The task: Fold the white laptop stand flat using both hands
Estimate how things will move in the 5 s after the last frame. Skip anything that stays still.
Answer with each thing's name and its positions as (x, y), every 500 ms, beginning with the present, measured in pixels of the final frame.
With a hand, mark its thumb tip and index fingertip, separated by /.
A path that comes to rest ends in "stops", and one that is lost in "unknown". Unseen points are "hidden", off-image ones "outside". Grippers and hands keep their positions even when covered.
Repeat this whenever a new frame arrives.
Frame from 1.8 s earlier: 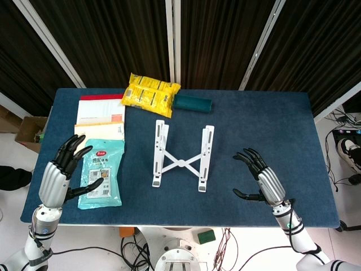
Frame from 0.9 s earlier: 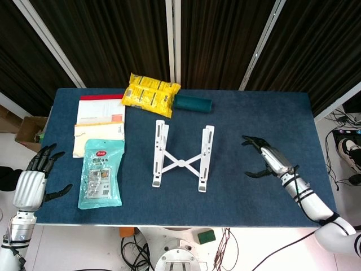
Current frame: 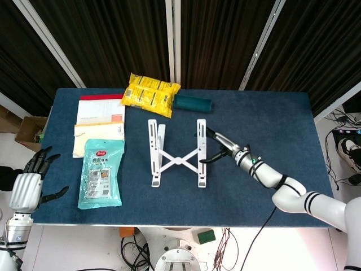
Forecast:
white laptop stand: (178, 154) (176, 160) (176, 164) (176, 166) (177, 166) (177, 167) (177, 167) (177, 167) (177, 167) (175, 168) (174, 169)
left robot hand: (68, 187)/(60, 155) (73, 183)/(68, 150) (77, 181)/(74, 148) (80, 182)/(78, 148) (91, 177)/(89, 142) (123, 180)/(128, 142) (148, 185)/(158, 145) (156, 190)/(166, 152) (154, 195)/(162, 158) (150, 203)/(159, 166) (149, 208)/(159, 170)
right robot hand: (200, 161)/(195, 135) (202, 185)/(190, 158) (203, 204)/(186, 177) (201, 209)/(186, 185) (209, 204)/(194, 178) (222, 201)/(207, 172) (228, 202)/(215, 172) (232, 201)/(219, 171) (234, 199)/(220, 168) (234, 200)/(220, 169) (231, 202)/(218, 172)

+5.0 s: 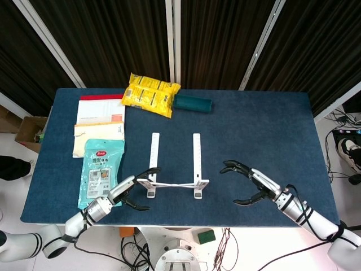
white laptop stand: (174, 169) (174, 169) (174, 169) (175, 167) (175, 165) (175, 165) (176, 165) (179, 165) (181, 164) stops
left robot hand: (150, 208)/(161, 171) (130, 198)/(135, 158) (101, 189)/(98, 150) (104, 174)/(108, 138) (117, 161)/(128, 130) (138, 156)/(154, 127) (148, 158)/(163, 127) (153, 158)/(166, 126) (159, 162)/(171, 131) (156, 160)/(164, 127) (130, 155)/(132, 117)
right robot hand: (233, 202)/(220, 172) (207, 206)/(195, 172) (191, 178)/(190, 145) (211, 173)/(207, 143) (221, 176)/(214, 153) (216, 183)/(209, 169) (213, 183)/(206, 169) (207, 181)/(201, 168) (199, 181)/(192, 170) (197, 183)/(184, 169) (198, 189)/(169, 168)

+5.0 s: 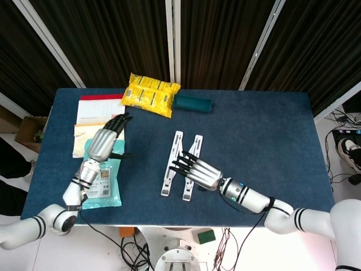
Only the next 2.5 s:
left robot hand: (130, 155)/(132, 117) (100, 162)/(93, 124) (87, 165)/(76, 127) (83, 167)/(71, 129) (67, 170)/(55, 132) outside
right robot hand: (198, 189)/(169, 168) (189, 180)/(168, 167) (184, 175)/(165, 166) (187, 175)/(167, 165) (201, 177)/(176, 158) (273, 177)/(268, 142)

